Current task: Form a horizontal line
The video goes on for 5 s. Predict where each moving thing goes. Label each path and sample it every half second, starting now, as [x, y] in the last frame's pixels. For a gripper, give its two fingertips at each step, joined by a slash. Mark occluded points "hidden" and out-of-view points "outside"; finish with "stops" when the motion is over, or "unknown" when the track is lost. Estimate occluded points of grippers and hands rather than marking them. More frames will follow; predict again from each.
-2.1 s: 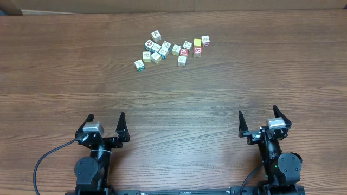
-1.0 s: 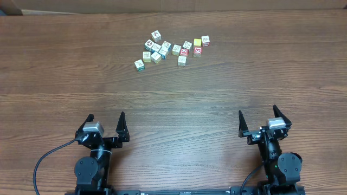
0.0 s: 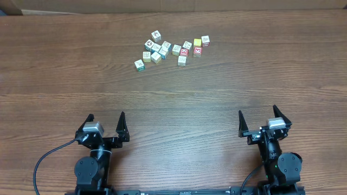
robot's left gripper: [93, 115]/[121, 113] [93, 115]/[121, 113] [93, 115]/[121, 113] [93, 115]/[121, 113] [93, 115]/[121, 113] [93, 115]/[121, 113] [93, 115]/[121, 113] [93, 115]/[121, 113] [89, 110]/[118, 109] [68, 112]/[109, 121] [17, 105]/[77, 119]

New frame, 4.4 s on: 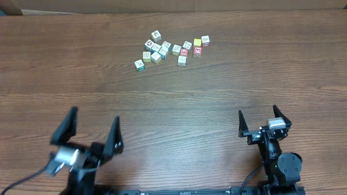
robot's left gripper: [77, 106]/[114, 114] [26, 116]/[83, 130] [48, 30]/[99, 45] [104, 28]/[135, 31] [115, 52]/[139, 49] [128, 64]/[136, 62] [130, 68]/[141, 66] [129, 66]/[146, 63] [147, 61]/[167, 58] [141, 62]/[167, 58] [124, 69]/[144, 61]

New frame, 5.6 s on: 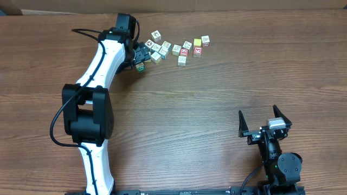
robot's left gripper: [122, 67]/[143, 57] [129, 64]/[144, 58] [128, 66]/[147, 59] [131, 69]/[145, 64] [134, 68]/[144, 64] [133, 69]/[145, 65] [133, 70]/[144, 66] [133, 69]/[144, 65] [135, 68]/[142, 66] [136, 66]/[144, 64] [135, 66]/[144, 64]

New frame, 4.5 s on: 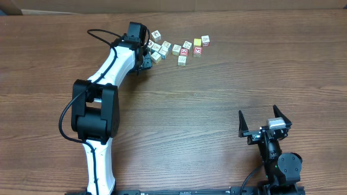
robot's left gripper: [136, 66]/[145, 64] [135, 66]/[144, 64] [135, 65]/[144, 63] [135, 65]/[143, 63] [136, 65]/[142, 64] [135, 68]/[141, 67] [128, 65]/[134, 63] [148, 72]/[154, 71] [165, 81]/[171, 80] [164, 83]/[168, 82] [164, 84]/[169, 83]

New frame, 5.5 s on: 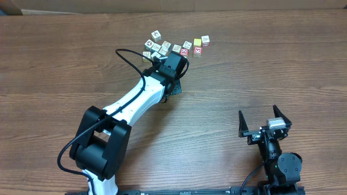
robot's left gripper: [164, 87]/[168, 86] [164, 88]/[169, 88] [164, 88]/[169, 87] [164, 88]/[168, 87] [163, 88]/[168, 87] [163, 89]/[167, 88] [162, 89]/[169, 88] [161, 89]/[169, 88] [160, 89]/[170, 88] [161, 89]/[168, 88] [162, 72]/[176, 72]

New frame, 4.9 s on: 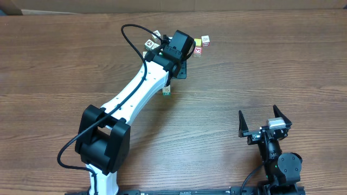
robot's left gripper: [163, 69]/[178, 69] [158, 89]/[171, 88] [159, 89]/[171, 88] [160, 89]/[170, 88] [160, 89]/[170, 87] [160, 90]/[170, 88] [162, 89]/[169, 88] [160, 89]/[170, 88] [158, 87]/[174, 86] [154, 55]/[174, 57] [128, 46]/[147, 48]

